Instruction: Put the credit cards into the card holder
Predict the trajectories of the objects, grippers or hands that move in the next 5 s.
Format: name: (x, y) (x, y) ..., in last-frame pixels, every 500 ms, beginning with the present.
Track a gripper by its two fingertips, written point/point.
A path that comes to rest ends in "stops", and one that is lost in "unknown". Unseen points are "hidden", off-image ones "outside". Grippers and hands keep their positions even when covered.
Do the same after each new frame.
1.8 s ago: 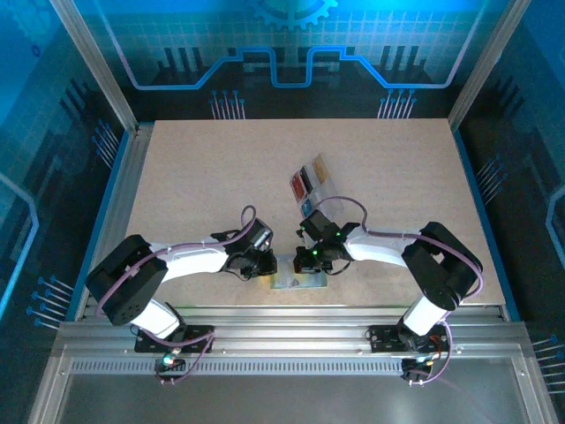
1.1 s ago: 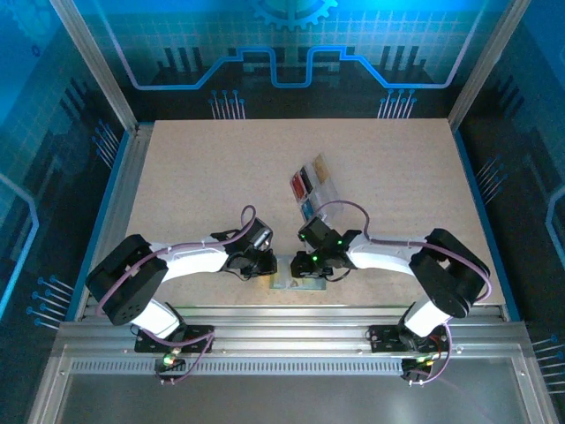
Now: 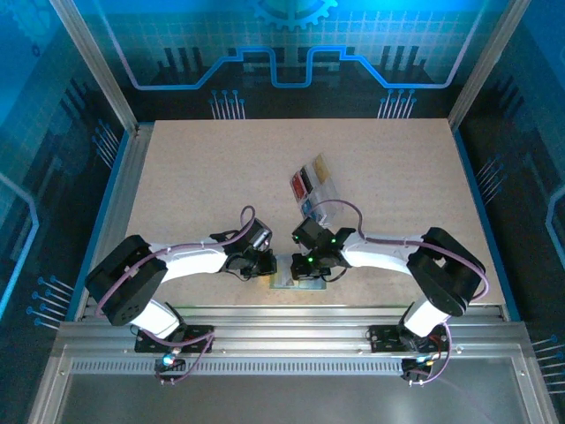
robot's right gripper: (296, 276)/(297, 276) (291, 276)/(295, 276) (301, 275)/(301, 275) (298, 276)/(298, 276) (301, 267)/(307, 266) (304, 261)/(311, 259) (305, 264)/(308, 263) (305, 262)/(305, 262) (286, 263)/(292, 261) (281, 251)/(289, 249) (306, 255)/(314, 253)

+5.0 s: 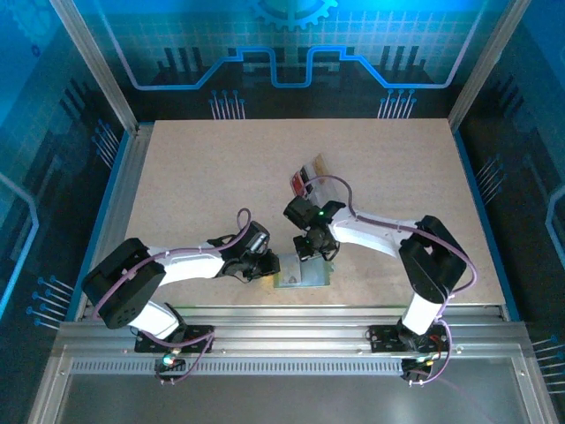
robot's left gripper: (273, 271)/(277, 270) (273, 272)/(277, 270) (273, 272)/(277, 271) (274, 272)/(278, 271) (274, 272)/(279, 270) (264, 277)/(270, 275) (229, 273)/(239, 267) (240, 253)/(256, 244) (248, 244)/(263, 236) stops
robot's right gripper: (306, 255)/(314, 253) (309, 264)/(314, 262) (303, 257)/(303, 257) (288, 261)/(290, 261) (282, 261)/(289, 260) (271, 261)/(278, 260) (250, 224)/(261, 221) (309, 201)/(327, 194) (316, 207)/(331, 199) (320, 205)/(332, 199) (323, 200)/(330, 196)

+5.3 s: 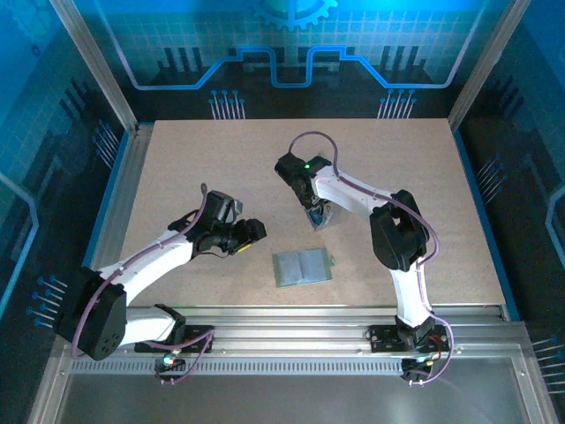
white patterned credit card: (319, 204) (318, 201) (315, 197) (319, 210) (323, 223) (323, 231) (316, 234) (309, 240) (299, 249) (295, 256) (292, 260)
robot's left gripper: (250, 243)/(264, 235) (250, 242)/(264, 235) (248, 246)/(264, 239) (260, 262)/(282, 260) (275, 256)/(302, 262) (265, 263)/(289, 268) (261, 263)/(284, 266) (259, 268)/(276, 270) (264, 270)/(276, 271) stops
robot's right gripper: (324, 199)/(328, 196) (324, 197)/(325, 196) (321, 195)/(321, 195) (321, 199)/(321, 199) (331, 227)/(331, 227) (327, 229)/(327, 229) (322, 229)/(322, 229) (314, 240)/(314, 240) (304, 245)/(304, 245) (300, 253)/(300, 253) (299, 259)/(299, 259)

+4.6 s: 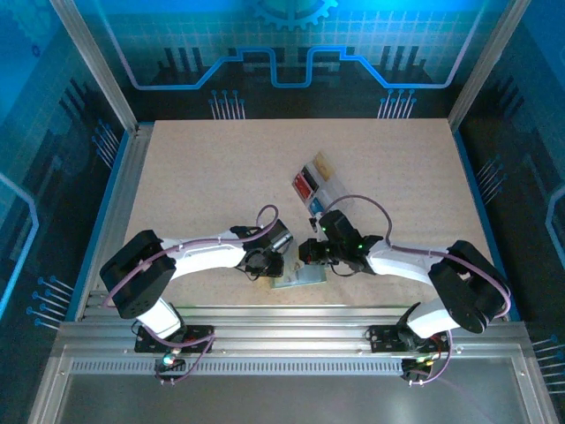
white patterned credit card: (294, 257) (292, 260) (290, 263) (289, 263) (288, 260) (290, 257) (309, 245) (316, 250) (313, 250) (307, 253) (303, 257)
robot's right gripper: (299, 253)/(299, 253) (298, 259)/(298, 259) (298, 260)/(298, 260) (296, 261)/(296, 261) (296, 257)/(296, 257) (299, 255)/(299, 255) (315, 242)/(315, 242) (322, 249)/(322, 249) (316, 248)/(316, 248) (313, 252)/(313, 252) (307, 254)/(307, 254)

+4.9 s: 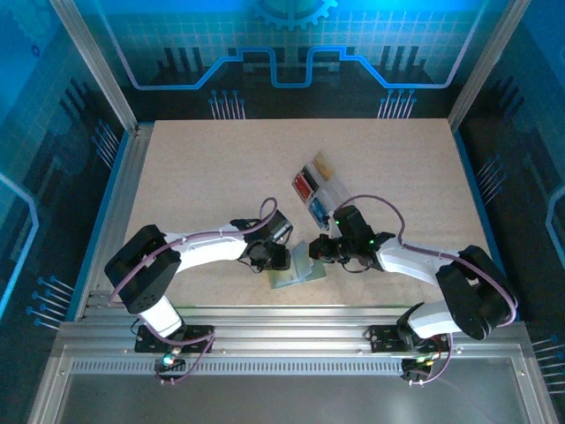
green card holder with clear sleeves: (296, 267) (291, 269) (285, 272) (284, 273) (286, 272) (292, 271) (298, 269) stops
white patterned credit card: (304, 257) (295, 259) (287, 261) (285, 261) (293, 262) (298, 259) (303, 255) (300, 253) (301, 254) (296, 249) (299, 253)
robot's left gripper: (274, 265)/(284, 266) (262, 261)/(276, 259) (260, 266)/(272, 264) (253, 266)/(271, 264) (257, 277)/(268, 276) (272, 269)/(280, 269) stops
robot's right gripper: (308, 252)/(308, 252) (297, 255)/(297, 255) (291, 256)/(291, 256) (291, 257)/(291, 257) (298, 256)/(298, 256) (321, 262)/(321, 262) (311, 251)/(311, 251) (308, 248)/(308, 248) (307, 251)/(307, 251) (294, 250)/(295, 250) (300, 258)/(303, 258)

